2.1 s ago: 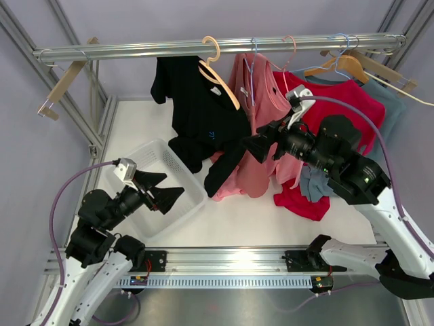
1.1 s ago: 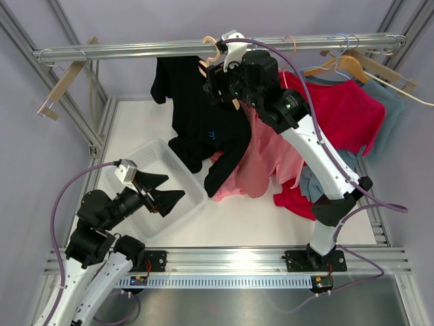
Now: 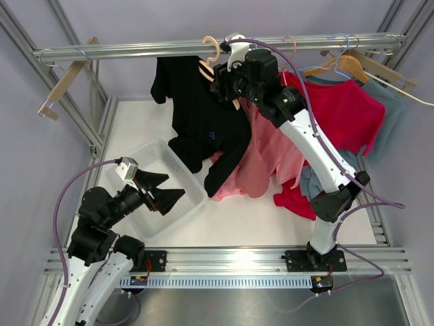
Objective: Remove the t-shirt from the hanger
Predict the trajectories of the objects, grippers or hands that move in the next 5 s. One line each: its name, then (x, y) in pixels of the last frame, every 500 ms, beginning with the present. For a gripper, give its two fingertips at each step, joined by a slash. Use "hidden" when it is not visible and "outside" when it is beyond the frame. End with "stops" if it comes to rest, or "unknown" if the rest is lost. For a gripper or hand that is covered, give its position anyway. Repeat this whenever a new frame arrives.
black t-shirt: (205, 122) (204, 122) (205, 122) (203, 122) (200, 121) (202, 120) (196, 129) (209, 141) (219, 147) (210, 139) (216, 128)
peach plastic hanger: (207, 76) (206, 76) (208, 76) (206, 76) (201, 74) (202, 72) (191, 92) (213, 99) (221, 101) (215, 98) (239, 105)
robot's left gripper: (169, 175)/(184, 189) (169, 174)/(184, 188) (171, 175)/(186, 188) (173, 175)/(187, 188) (173, 175)/(187, 188) (173, 176)/(188, 189) (181, 175)/(193, 186) (225, 189)/(240, 209) (240, 185)/(260, 205) (249, 203)/(249, 203) (248, 225)/(248, 225)
robot's right gripper: (211, 87)/(223, 81) (214, 83)/(216, 82) (215, 81)/(218, 80) (214, 80)/(216, 78) (206, 77)/(209, 76) (214, 74)/(216, 73) (201, 102)/(203, 100) (221, 104)/(225, 103) (228, 108)/(231, 107) (223, 101)/(227, 100) (206, 88)/(210, 86)

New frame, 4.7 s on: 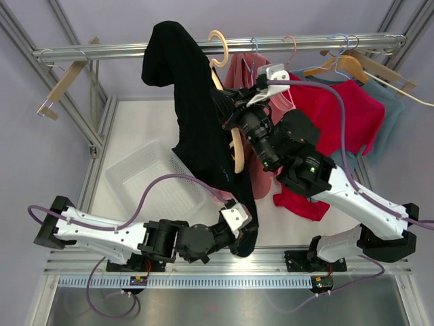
black t-shirt: (202, 129) (228, 127) (226, 143) (219, 156) (222, 159) (156, 108) (147, 139) (153, 177) (154, 193) stops
peach plastic hanger: (209, 94) (266, 114) (283, 147) (273, 165) (279, 175) (297, 183) (284, 185) (261, 172) (239, 156) (217, 138) (196, 112)
robot's left gripper: (258, 225)/(258, 225) (232, 213)/(232, 213) (210, 153)/(210, 153) (208, 130)/(234, 148) (224, 134)/(224, 134) (153, 63)/(154, 63) (131, 80)/(131, 80) (137, 152)/(137, 152) (142, 184)/(143, 183) (137, 185)/(155, 172) (138, 173)/(156, 160)
robot's right gripper: (213, 87)/(217, 86) (250, 98)/(253, 97) (299, 149)/(300, 146) (286, 170)/(286, 167) (298, 175)/(298, 172) (327, 185)/(327, 183) (305, 182)/(306, 180) (265, 173)/(267, 171) (241, 149)/(244, 147) (214, 132)/(217, 130) (189, 94)/(192, 92)

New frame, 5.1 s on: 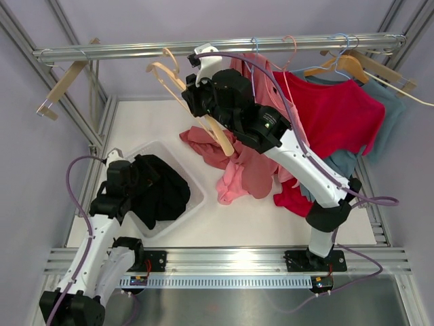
peach plastic hanger: (190, 105) (182, 94) (173, 88) (167, 90) (166, 90) (164, 87) (160, 83) stops
dusty rose t-shirt: (242, 131) (242, 131) (242, 131) (242, 131) (242, 131) (242, 131) (242, 131) (242, 131) (241, 131) (240, 138) (238, 144)
blue wire hanger: (252, 80) (252, 80) (252, 80) (252, 80) (252, 80) (252, 80) (252, 80) (251, 80) (250, 83) (254, 107) (259, 117)
robot's left gripper: (140, 184)/(158, 170) (147, 175)/(165, 169) (161, 180)/(177, 187) (161, 181)/(178, 189) (161, 180)/(177, 188) (160, 179)/(176, 187) (161, 174)/(177, 182) (188, 182)/(201, 194) (199, 183)/(217, 195) (213, 191)/(230, 206) (246, 198)/(264, 218)
robot's right gripper: (184, 93)/(187, 92) (176, 84)/(179, 82) (164, 78)/(167, 77) (159, 83)/(161, 82) (163, 84)/(166, 83) (170, 91)/(185, 86) (246, 78)/(259, 76) (250, 89)/(257, 88) (250, 86)/(250, 86) (255, 102)/(255, 102) (254, 128)/(254, 128)

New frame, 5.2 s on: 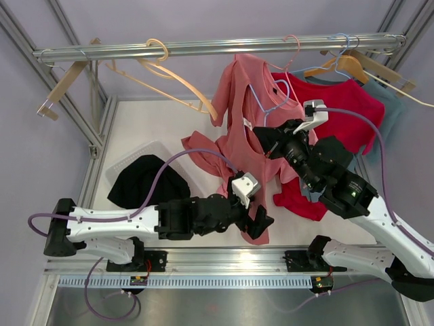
dusty rose t-shirt: (237, 146) (241, 146) (244, 146) (287, 144) (274, 160) (262, 171) (220, 160) (101, 115) (144, 152) (134, 138) (147, 174)
blue wire hanger: (262, 119) (262, 109) (276, 113) (349, 141) (333, 161) (323, 180) (321, 179) (316, 172) (280, 171) (273, 171) (273, 171)
robot's left gripper: (254, 199)/(273, 218) (271, 221)/(271, 222) (257, 230)/(257, 230) (255, 228)/(256, 228) (243, 183)/(243, 183) (258, 148)/(270, 159) (238, 130)/(238, 131) (68, 50)/(68, 50) (143, 101)/(143, 101) (66, 68)/(66, 68) (144, 130)/(144, 131)
robot's right gripper: (256, 127)/(256, 127) (258, 117)/(258, 117) (268, 112)/(268, 112) (355, 142)/(355, 142) (334, 171)/(334, 171) (325, 187)/(325, 187) (338, 194)/(338, 194) (324, 180)/(324, 180) (283, 173)/(283, 173) (279, 173)/(279, 173) (276, 172)/(276, 172)

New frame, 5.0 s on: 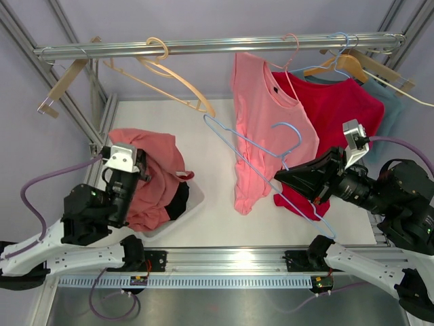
dusty rose t-shirt: (148, 177) (155, 189) (158, 194) stops
blue wire hanger: (273, 171) (269, 160) (263, 143) (245, 114) (221, 95) (204, 84) (203, 89) stops
light pink t-shirt: (270, 132) (270, 132) (270, 132) (270, 132) (270, 132) (270, 132) (270, 132) (270, 132) (268, 132) (260, 133) (254, 131)
pink wire hanger: (283, 80) (283, 80) (283, 80) (283, 80) (283, 80) (283, 80) (283, 80) (283, 80) (281, 81) (269, 81) (260, 76)
robot's left gripper: (144, 139)/(145, 139) (138, 172)/(139, 172) (138, 193)/(149, 187) (139, 189)/(159, 179) (133, 181)/(152, 176) (151, 180)/(170, 186) (154, 180)/(173, 188) (156, 181)/(174, 190) (157, 182)/(176, 193) (156, 182)/(174, 194) (162, 182)/(180, 194)
robot's right gripper: (274, 171)/(274, 171) (262, 161)/(262, 161) (257, 135)/(257, 135) (236, 109)/(236, 109) (212, 81)/(212, 81) (196, 84)/(196, 84) (194, 93)/(212, 90) (291, 73)/(306, 71) (283, 99)/(295, 96) (276, 95)/(276, 95) (263, 81)/(263, 81)

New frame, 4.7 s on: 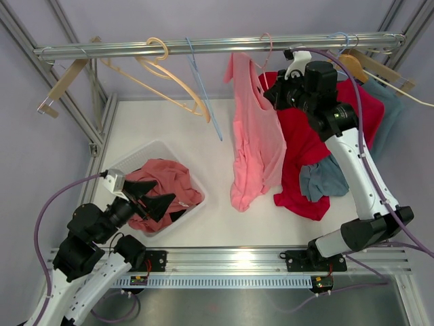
light pink t-shirt: (256, 134) (254, 133) (258, 150) (259, 151) (257, 153) (254, 147) (251, 146) (241, 154) (246, 158) (254, 161) (203, 137)
pink wire hanger: (261, 81) (262, 80) (271, 112) (279, 120) (276, 121) (270, 112) (272, 124) (274, 152) (280, 166) (295, 176) (304, 178)
robot's left gripper: (156, 182)/(174, 193) (176, 183)/(191, 196) (219, 207)/(230, 228) (265, 211)/(281, 236) (281, 213)/(281, 214) (269, 253)/(269, 253) (249, 244)/(249, 244) (230, 166)/(230, 166) (237, 143)/(252, 155) (248, 141)/(248, 141) (189, 95)/(189, 95)
robot's right gripper: (266, 94)/(266, 94) (268, 89)/(268, 89) (276, 123)/(276, 123) (282, 133)/(282, 133) (280, 137)/(280, 137) (273, 123)/(273, 123) (276, 117)/(276, 117) (283, 160)/(283, 160) (294, 182)/(294, 182) (310, 192)/(310, 192) (332, 195)/(332, 195)

